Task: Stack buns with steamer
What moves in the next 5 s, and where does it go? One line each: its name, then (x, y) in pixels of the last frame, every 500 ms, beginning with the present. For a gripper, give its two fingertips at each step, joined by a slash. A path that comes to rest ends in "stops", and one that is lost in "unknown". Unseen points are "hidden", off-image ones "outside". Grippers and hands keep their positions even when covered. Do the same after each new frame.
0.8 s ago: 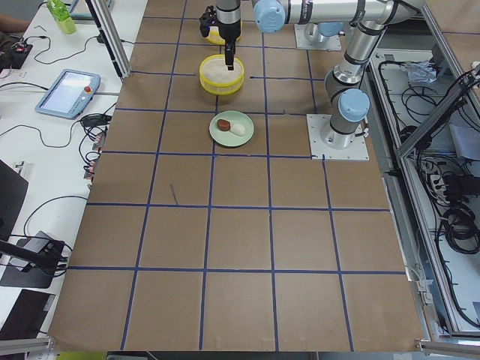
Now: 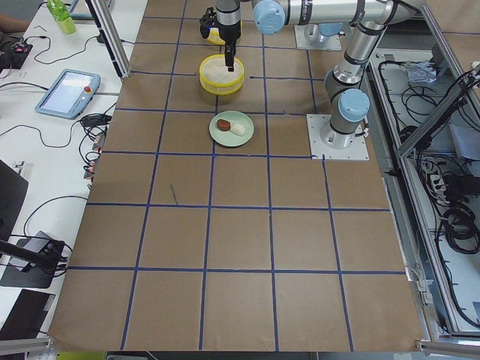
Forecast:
white bun: (238, 129) (238, 129) (238, 129) (238, 130) (237, 128) (233, 121) (226, 100) (225, 91) (224, 82) (223, 74) hidden
right gripper: (231, 71)/(229, 66) (232, 91)/(230, 85) (233, 110)/(231, 104) (235, 129)/(232, 123) (238, 129)/(234, 124) (239, 122)/(234, 118) (232, 101)/(229, 97) (228, 93)/(226, 89) (223, 84)/(223, 80) (219, 76)/(221, 71) (219, 105)/(221, 99)
left gripper: outside outside outside outside outside outside (222, 10)/(222, 6) (222, 8)/(222, 5) (221, 7)/(221, 4) (221, 6)/(221, 4) (218, 19)/(218, 17)

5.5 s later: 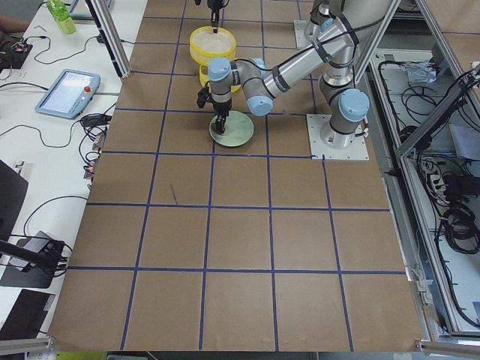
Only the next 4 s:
brown bun: (218, 128) (219, 128) (217, 116) (213, 94) (217, 83) (223, 72) (228, 62) stops
yellow steamer tier: (213, 46) (216, 56) (218, 61) stops
right gripper: (219, 133)/(222, 127) (221, 133)/(223, 128) (220, 120)/(222, 115) (218, 97)/(220, 92) (218, 83)/(220, 79) (218, 71)/(220, 67) (219, 60)/(221, 56) (227, 65)/(227, 60) (233, 68)/(230, 62)
left gripper: (215, 32)/(215, 29) (218, 43)/(218, 40) (219, 48)/(219, 44) (220, 48)/(220, 44) outside outside outside outside outside

